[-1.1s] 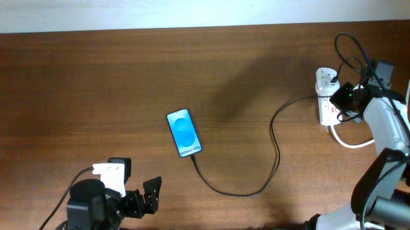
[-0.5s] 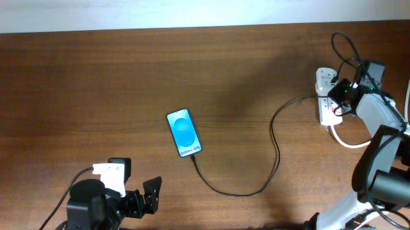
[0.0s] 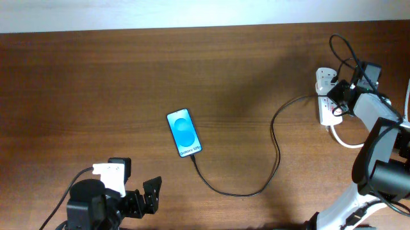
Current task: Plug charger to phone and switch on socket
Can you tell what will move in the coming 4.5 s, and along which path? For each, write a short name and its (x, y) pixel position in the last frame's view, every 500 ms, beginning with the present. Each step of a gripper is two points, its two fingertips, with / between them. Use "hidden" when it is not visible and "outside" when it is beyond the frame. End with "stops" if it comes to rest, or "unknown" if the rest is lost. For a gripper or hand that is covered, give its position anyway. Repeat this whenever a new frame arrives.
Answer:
robot's left gripper: (128, 178)/(161, 180) (128, 178)/(161, 180) (128, 178)/(160, 180) (128, 178)/(160, 179) (128, 178)/(160, 179) (128, 178)/(160, 180) (128, 178)/(160, 180) (122, 150)/(157, 155) (106, 144)/(142, 145) (106, 144)/(141, 145)
robot's right gripper: (339, 97)/(339, 97) (335, 94)/(335, 94) (337, 94)/(337, 94) (347, 147)/(387, 162) (322, 153)/(364, 158) (289, 140)/(319, 138) (297, 136)/(328, 138) stops

